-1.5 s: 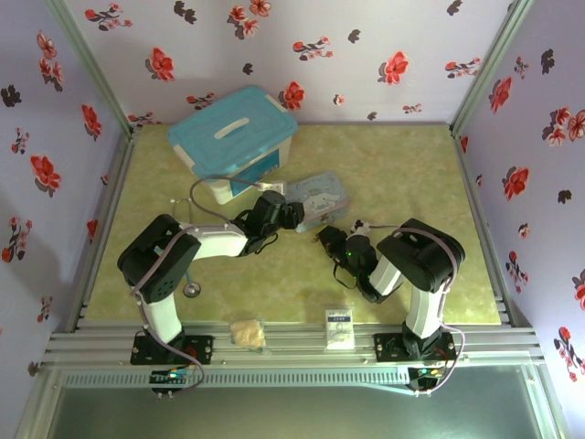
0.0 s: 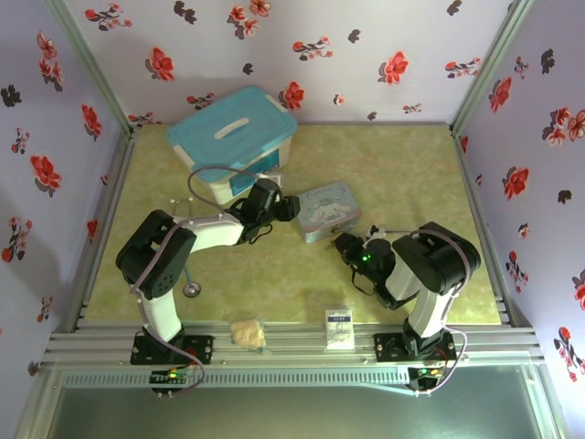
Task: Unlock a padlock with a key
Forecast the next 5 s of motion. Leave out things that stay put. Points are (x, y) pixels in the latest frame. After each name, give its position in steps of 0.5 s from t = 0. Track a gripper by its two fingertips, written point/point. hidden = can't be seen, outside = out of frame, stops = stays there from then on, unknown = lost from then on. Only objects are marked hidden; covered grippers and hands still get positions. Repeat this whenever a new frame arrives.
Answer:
light blue cartoon tin box: (327, 211) (336, 219) (342, 222) (343, 222) (343, 221) (342, 220) (326, 211) (309, 202) stops
brass padlock with key: (338, 238) (350, 241) (355, 245) (356, 246) (356, 245) (364, 236) (364, 237) (361, 239) (361, 239) (364, 240) (368, 240)
robot's left gripper: (281, 199)/(294, 198) (280, 202)/(293, 201) (277, 211)/(297, 211) (328, 214)/(351, 225) (326, 216)/(345, 226) (325, 216)/(344, 225) (315, 208)/(335, 217) (288, 189)/(312, 197) (279, 195)/(304, 204) (271, 197)/(300, 204) (254, 220)/(283, 225)
robot's right gripper: (345, 235)/(345, 238) (356, 241)/(358, 243) (359, 249)/(360, 251) (360, 250)/(362, 253) (360, 242)/(361, 245) (378, 231)/(378, 233) (371, 237)/(372, 239) (365, 239)/(367, 242) (364, 241)/(368, 245) (370, 242)/(382, 249) (379, 251)/(394, 254)

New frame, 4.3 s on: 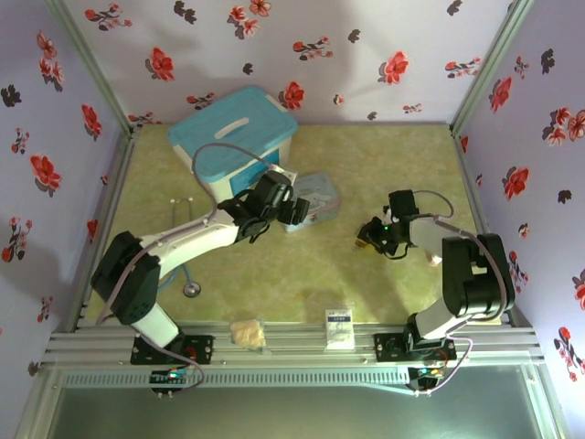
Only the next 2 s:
robot's left gripper: (274, 190)/(301, 198) (259, 226)/(287, 231) (233, 215)/(266, 217) (156, 210)/(190, 203) (143, 212)/(175, 203)
robot's right gripper: (369, 242)/(376, 247) (375, 249)/(388, 252) (379, 233)/(403, 240) (422, 221)/(453, 236) (415, 207)/(445, 222)

